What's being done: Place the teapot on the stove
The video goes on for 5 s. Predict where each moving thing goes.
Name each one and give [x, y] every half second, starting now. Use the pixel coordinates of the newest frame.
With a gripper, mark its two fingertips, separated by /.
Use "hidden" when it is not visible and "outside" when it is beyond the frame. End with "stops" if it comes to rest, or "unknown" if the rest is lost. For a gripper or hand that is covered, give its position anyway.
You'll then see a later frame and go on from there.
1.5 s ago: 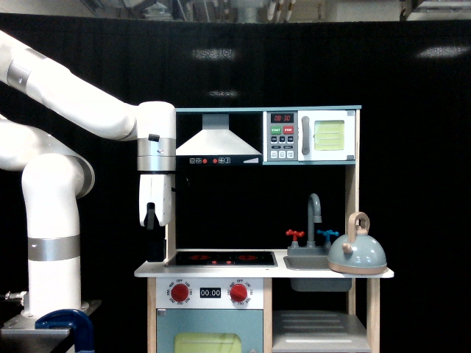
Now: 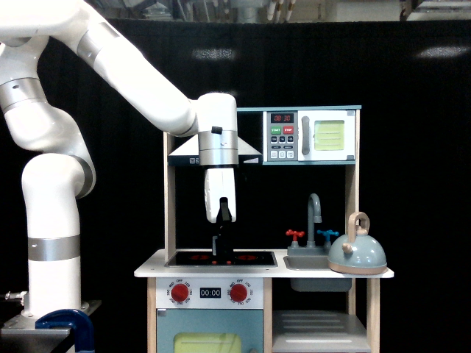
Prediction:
blue toy teapot: [358, 250] [358, 250] [358, 250] [358, 250] [358, 250] [358, 250] [358, 250] [358, 250] [358, 250] [354, 250] [347, 244]
gripper: [218, 248]/[224, 255] [244, 232]/[267, 237] [274, 222]/[307, 226] [296, 216]/[335, 220] [311, 212]/[351, 218] [323, 214]/[362, 220] [330, 212]/[368, 218] [335, 214]/[372, 220] [351, 219]/[360, 221] [354, 221]/[354, 221] [346, 215]/[346, 215]

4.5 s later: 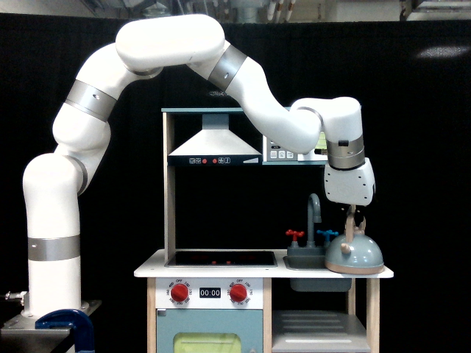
blue toy teapot: [354, 250] [347, 244] [327, 240] [295, 232] [252, 230] [218, 230] [205, 235] [197, 237] [198, 238] [200, 239] [202, 239]
gripper: [354, 221]/[354, 221] [346, 215]/[346, 215] [328, 209]/[328, 209] [295, 206]/[295, 206] [256, 204]/[256, 204] [224, 205]/[224, 205] [207, 209]/[207, 209] [200, 213]/[200, 213] [200, 214]/[200, 214] [187, 211]/[211, 213] [183, 208]/[214, 211]

